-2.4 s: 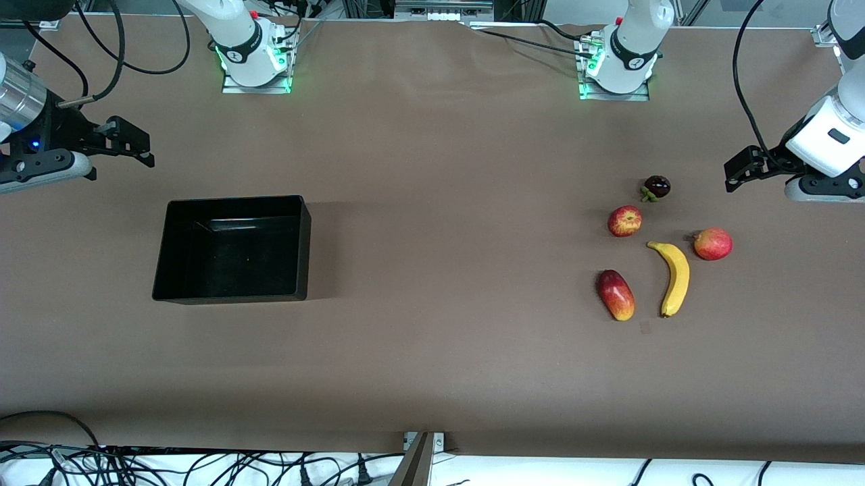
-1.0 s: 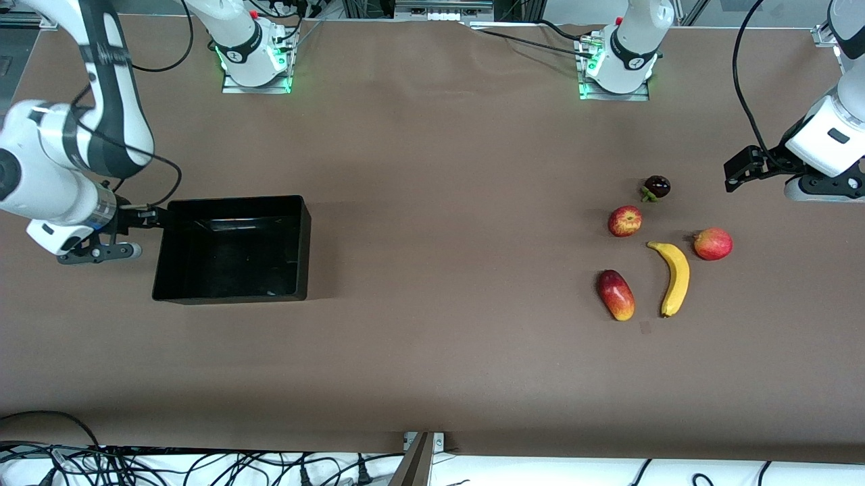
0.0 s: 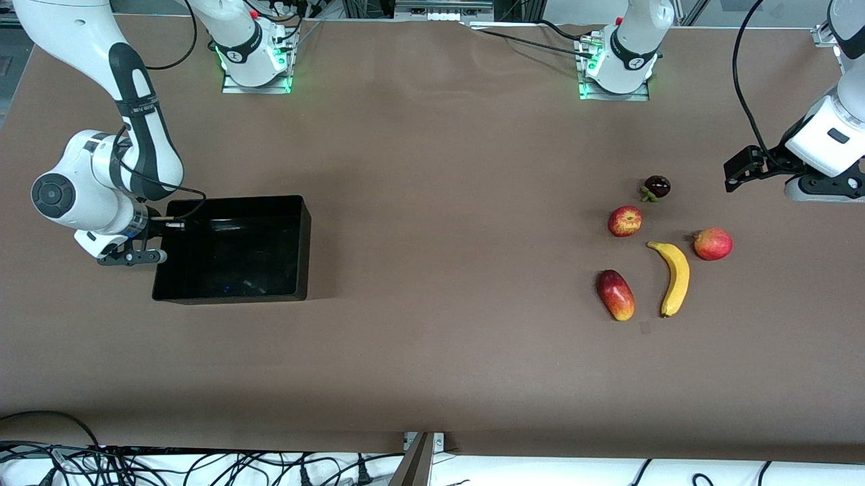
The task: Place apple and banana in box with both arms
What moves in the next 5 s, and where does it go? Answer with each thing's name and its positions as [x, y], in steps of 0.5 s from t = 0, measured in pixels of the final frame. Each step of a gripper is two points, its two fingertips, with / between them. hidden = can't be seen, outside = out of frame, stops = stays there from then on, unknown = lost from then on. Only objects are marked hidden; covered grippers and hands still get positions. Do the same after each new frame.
black box: [232, 250] [241, 253] [305, 258] [375, 257] [444, 256] [503, 252] [508, 245] stops
robot's left gripper: [729, 188]/[785, 189] [729, 188]/[785, 189] [729, 188]/[785, 189] [729, 188]/[785, 189] [729, 188]/[785, 189] [724, 182]/[779, 183] [686, 190]/[734, 193] [645, 220]/[685, 224] [616, 223]/[652, 227] [609, 224]/[640, 227] [616, 223]/[642, 226]
robot's right gripper: [168, 234]/[183, 234] [174, 243]/[175, 242] [234, 257]/[235, 257] [340, 237]/[342, 237] [411, 232]/[412, 232] [434, 231]/[436, 231] [438, 227]/[444, 226] [411, 236]/[445, 235] [303, 252]/[347, 252] [196, 205]/[245, 202] [168, 174]/[218, 171]

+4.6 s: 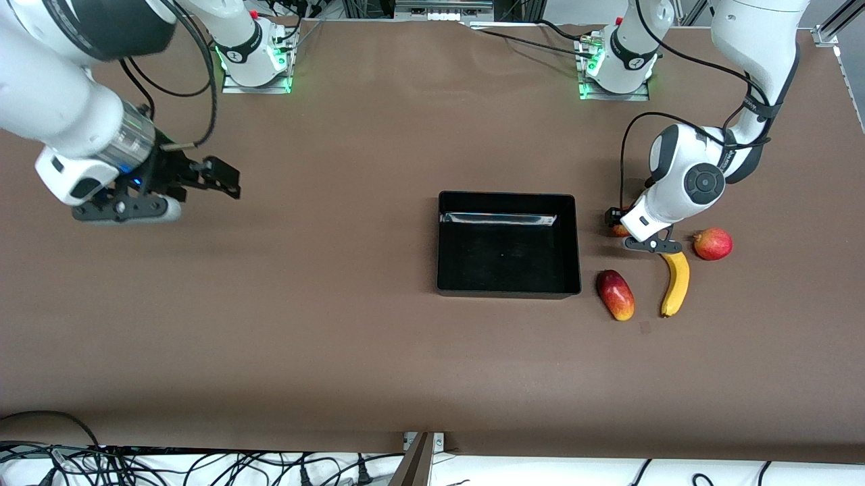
red-yellow apple: [624, 221] hidden hidden hidden hidden hidden hidden [534, 227] stops
yellow banana: [674, 277] [674, 277] [674, 277] [674, 277] [674, 277] [674, 277] [674, 277] [674, 277] [674, 277] [664, 271] [642, 258]
robot's left gripper: [610, 224]/[638, 227] [617, 222]/[644, 225] [582, 219]/[611, 221] [531, 228]/[558, 229] [520, 231]/[545, 232] [525, 229]/[562, 229] [622, 245]/[665, 245] [669, 272]/[708, 283] [663, 276]/[695, 289] [671, 278]/[683, 283] [647, 264]/[660, 270]
robot's right gripper: [188, 198]/[237, 196] [165, 173]/[215, 169] [125, 173]/[176, 168] [118, 171]/[170, 166] [108, 174]/[162, 169] [109, 181]/[163, 177] stops

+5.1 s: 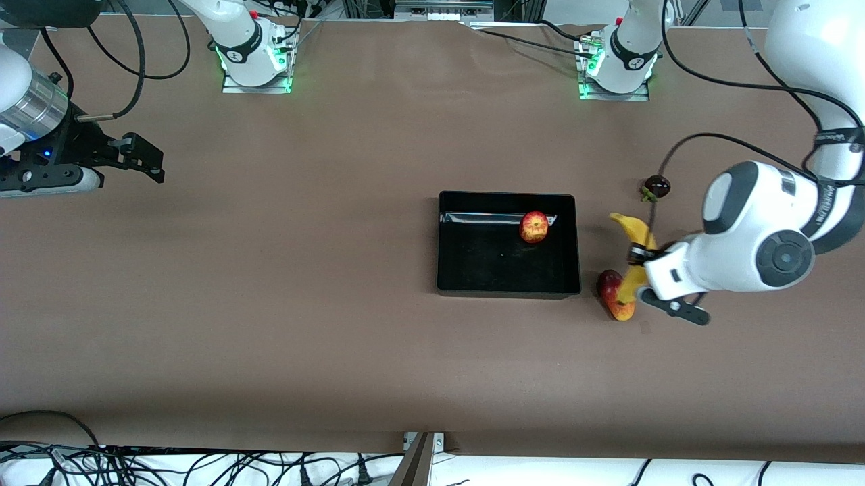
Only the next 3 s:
yellow banana: [638, 255] [545, 237] [493, 237] [478, 242] stops
robot's left gripper: [629, 260]/[643, 266] [530, 240]/[543, 245] [489, 241]/[501, 246] [476, 244]/[488, 249] [510, 245]/[546, 255] [609, 237]/[657, 240] [694, 217]/[750, 221]

